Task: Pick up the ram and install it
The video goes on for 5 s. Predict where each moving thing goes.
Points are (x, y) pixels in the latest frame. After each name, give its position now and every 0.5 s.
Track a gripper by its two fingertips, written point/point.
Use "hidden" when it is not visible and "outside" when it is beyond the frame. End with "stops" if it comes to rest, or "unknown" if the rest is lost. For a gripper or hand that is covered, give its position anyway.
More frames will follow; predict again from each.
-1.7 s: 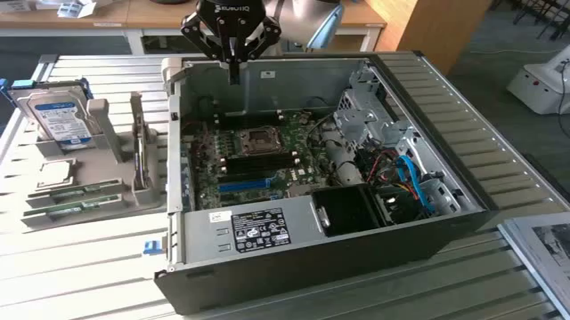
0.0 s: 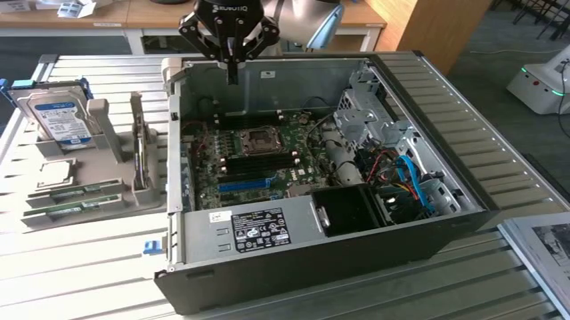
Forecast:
black Robotiq gripper: (231, 84)/(236, 84) (228, 84)/(233, 84) (225, 84)/(230, 84) (221, 84)/(227, 84) (217, 84)/(223, 84) (213, 84)/(218, 84) (208, 85)/(213, 85) (203, 85)/(208, 85) (198, 86)/(203, 86) (193, 86)/(198, 86) (188, 86)/(193, 86)

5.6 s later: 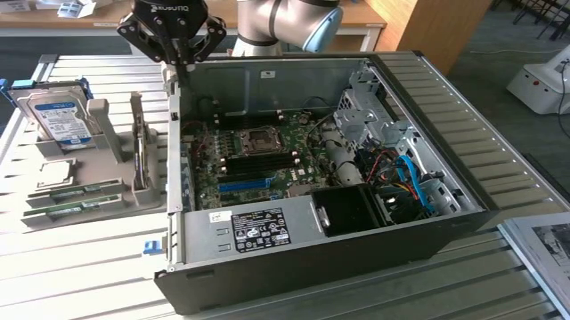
black Robotiq gripper: (182, 86)/(187, 86) (175, 87)/(181, 87) (169, 87)/(174, 87) (162, 87)/(167, 87) (155, 88)/(161, 88) (148, 88)/(154, 88) (141, 89)/(147, 89) (134, 89)/(140, 89) (126, 90)/(133, 90) (118, 90)/(124, 90) (109, 91)/(115, 90)

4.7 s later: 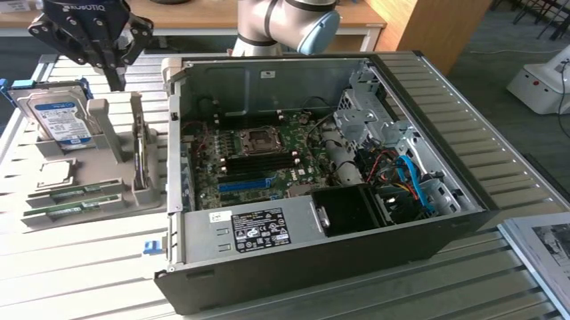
black Robotiq gripper: (115, 91)/(121, 90) (105, 91)/(112, 90) (96, 92)/(102, 91) (87, 92)/(93, 91) (78, 92)/(85, 92) (69, 93)/(75, 93) (60, 93)/(66, 93) (52, 94)/(58, 94) (45, 94)/(51, 94) (38, 94)/(44, 94) (31, 95)/(37, 95)

